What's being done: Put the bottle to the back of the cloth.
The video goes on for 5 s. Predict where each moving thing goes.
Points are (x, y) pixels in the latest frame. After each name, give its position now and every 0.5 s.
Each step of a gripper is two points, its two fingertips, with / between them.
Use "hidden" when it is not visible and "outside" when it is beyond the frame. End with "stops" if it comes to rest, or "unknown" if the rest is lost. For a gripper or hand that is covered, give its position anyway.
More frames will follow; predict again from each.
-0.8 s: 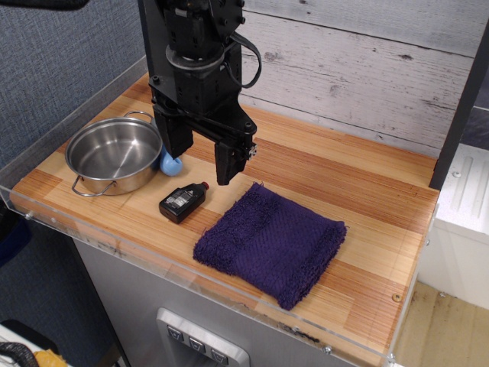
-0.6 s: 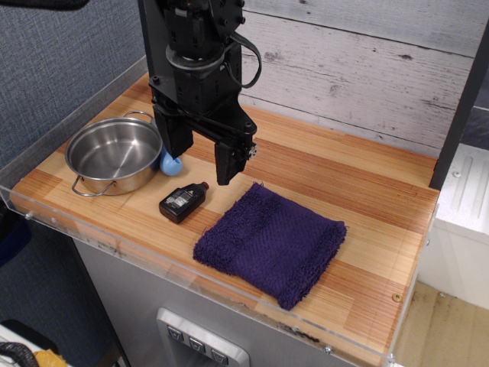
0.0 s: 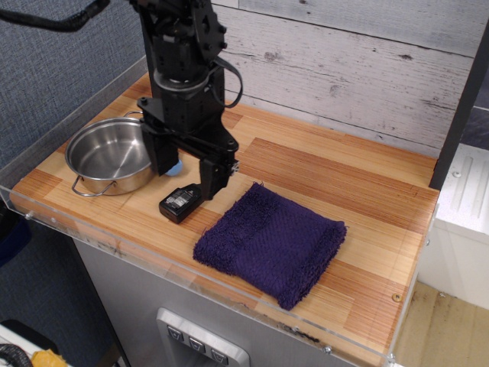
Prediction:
small black bottle with red cap: (183, 203) (183, 203) (183, 203) (183, 203) (182, 203) (214, 169) (246, 135) (300, 130) (344, 154) (350, 180) (357, 183)
black robot gripper: (164, 174)/(210, 198) (157, 183)/(201, 207) (154, 196)/(196, 220) (170, 196)/(200, 213) (174, 196)/(199, 211) (205, 162)/(232, 176) (237, 128)/(265, 142) (290, 123)/(320, 137) (334, 148)/(364, 162) (341, 174)/(371, 189) (345, 177)/(380, 195)

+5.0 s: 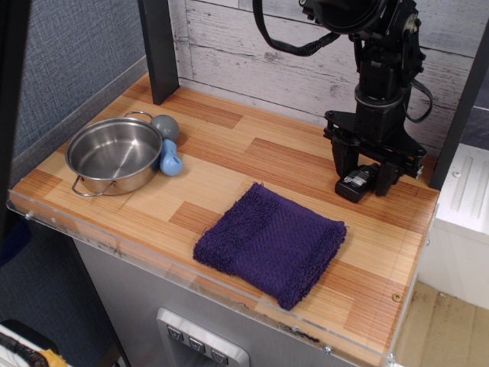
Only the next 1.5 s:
black robot gripper: (345, 177)/(380, 195) (333, 184)/(377, 203) (325, 152)/(375, 172) (304, 113)/(359, 132)

